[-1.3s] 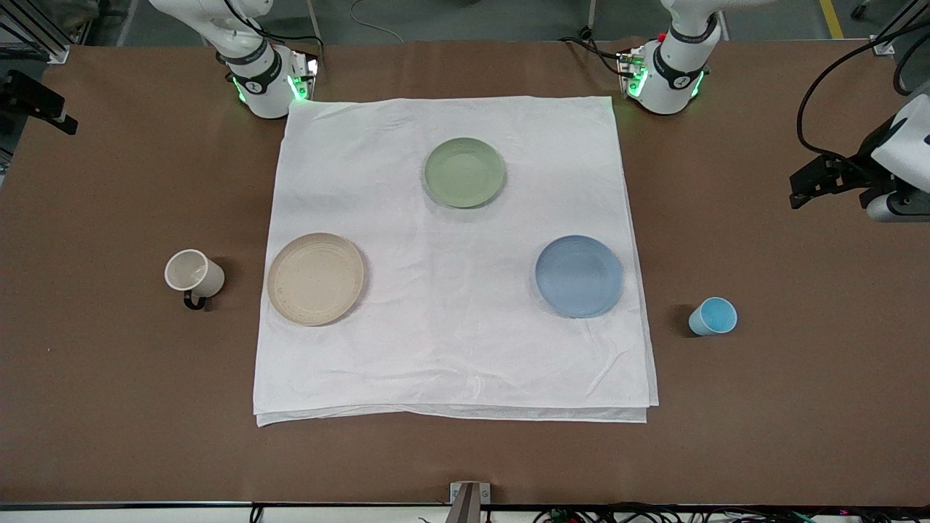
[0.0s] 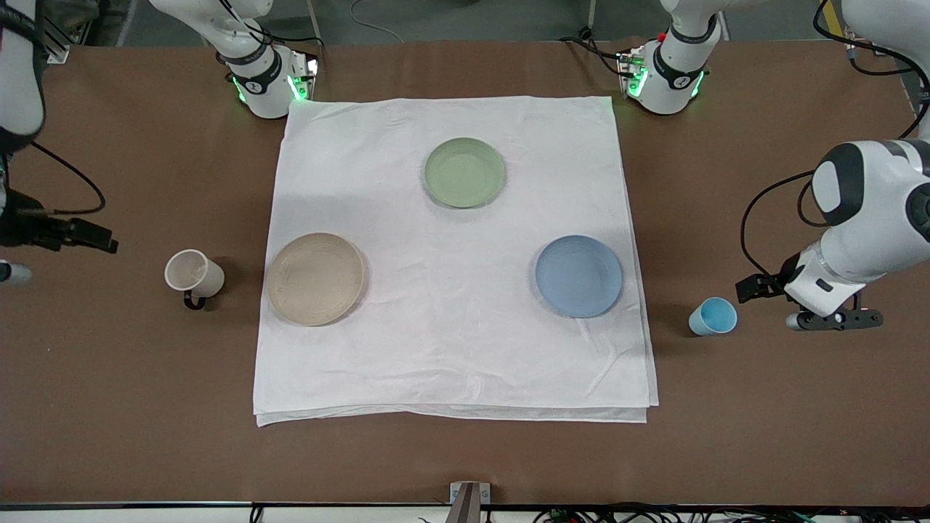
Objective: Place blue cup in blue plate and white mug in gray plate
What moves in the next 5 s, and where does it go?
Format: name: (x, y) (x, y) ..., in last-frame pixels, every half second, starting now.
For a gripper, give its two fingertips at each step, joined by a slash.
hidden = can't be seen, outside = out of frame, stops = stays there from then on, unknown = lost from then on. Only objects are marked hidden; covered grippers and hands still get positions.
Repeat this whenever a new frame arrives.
white mug with black handle: (193, 276) (193, 276) (195, 275) (201, 270) (211, 261) (296, 260) (316, 261) stops
blue cup: (712, 315) (712, 315) (709, 314) (679, 302) (610, 278) (576, 278) stops
robot's left gripper: (741, 299)/(785, 297) (722, 313)/(752, 311) (722, 312)/(731, 311) (705, 297)/(706, 296) (620, 274)/(621, 273) (584, 271)/(601, 264) (633, 293)/(674, 276) (752, 278)/(808, 267) (797, 205)/(865, 200) (799, 185)/(865, 181) (798, 186)/(864, 182)
robot's right gripper: (64, 248)/(115, 250) (131, 308)/(174, 310) (167, 295)/(205, 297) (182, 293)/(202, 294) (200, 286)/(208, 287) (281, 280)/(289, 281) (291, 283)/(312, 288) (214, 281)/(256, 288) (99, 251)/(148, 253) (58, 226)/(115, 226) (66, 210)/(124, 208)

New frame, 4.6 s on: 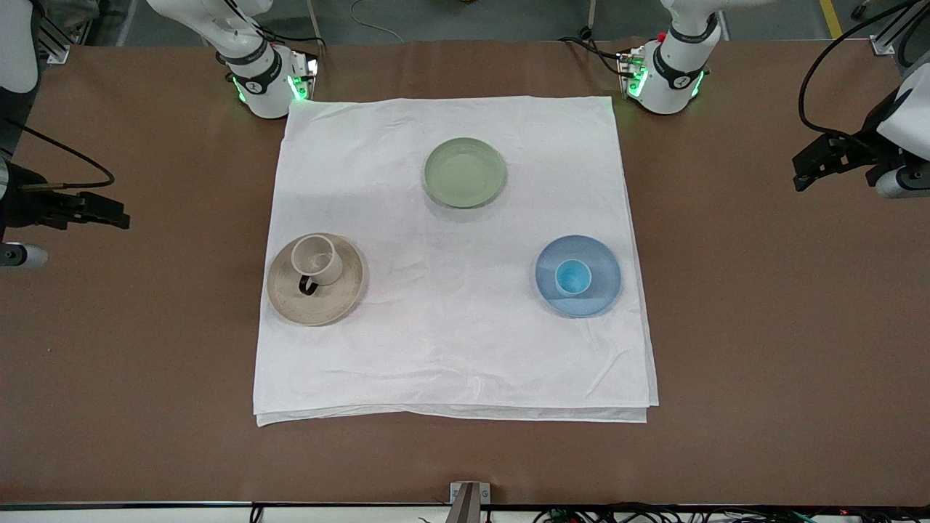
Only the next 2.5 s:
robot's right gripper: (70, 223)/(126, 222) (60, 199)/(118, 198) (41, 156)/(100, 155) stops

